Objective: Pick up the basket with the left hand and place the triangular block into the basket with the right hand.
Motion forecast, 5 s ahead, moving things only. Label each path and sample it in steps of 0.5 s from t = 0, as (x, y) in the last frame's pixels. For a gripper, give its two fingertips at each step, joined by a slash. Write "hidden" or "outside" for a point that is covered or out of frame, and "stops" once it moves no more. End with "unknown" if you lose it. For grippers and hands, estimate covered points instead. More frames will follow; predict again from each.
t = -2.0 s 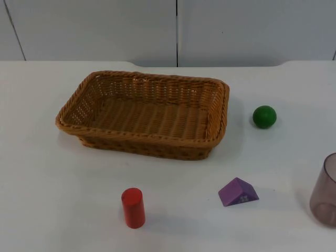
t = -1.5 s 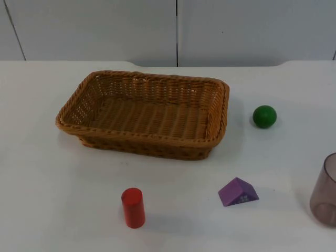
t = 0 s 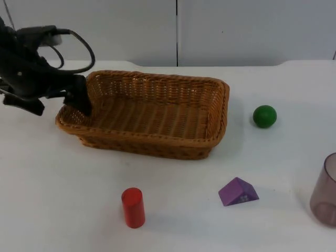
brown wicker basket: (145, 114) (151, 114) (153, 103) (141, 79) (91, 71) (36, 87) (31, 86) stops
purple triangular block: (238, 192) (238, 192) (238, 192) (238, 192) (238, 192) (238, 192) (238, 192) (238, 192) (238, 192) (238, 192) (245, 152)
robot's left gripper: (48, 110)/(86, 110) (81, 122)/(93, 122) (87, 113)/(92, 112) (74, 71)/(80, 69) outside outside outside stops
robot's right gripper: outside outside outside outside outside outside outside (268, 128)/(271, 87) (254, 191)/(245, 154) (240, 214)/(230, 179) (248, 172)/(244, 157)

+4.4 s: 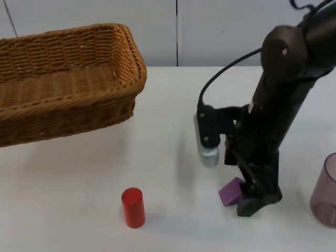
brown wicker basket: (29, 87) (29, 87) (29, 92) (28, 96) (28, 96) (28, 96) (32, 96) (50, 93) (96, 93) (130, 106) (137, 113)
purple triangular block: (238, 192) (244, 162) (274, 112) (240, 65) (154, 20) (77, 67) (80, 97) (96, 95) (136, 97) (168, 114) (173, 122)
robot's left gripper: outside outside outside outside outside outside outside outside (6, 113)/(12, 109) (69, 120)/(74, 117) (62, 128)/(87, 118)
robot's right gripper: (242, 209)/(232, 172) (248, 193)/(243, 178) (274, 104)/(278, 89) (292, 98)/(302, 86) outside (58, 82)/(73, 73) (43, 43)/(81, 24) outside outside outside outside

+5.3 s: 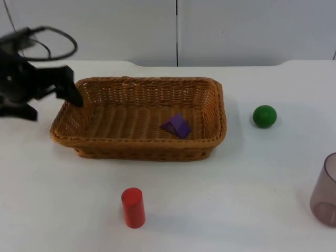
robot's left gripper: (33, 106)/(69, 95) outside/(29, 9) outside outside outside outside outside outside outside stops

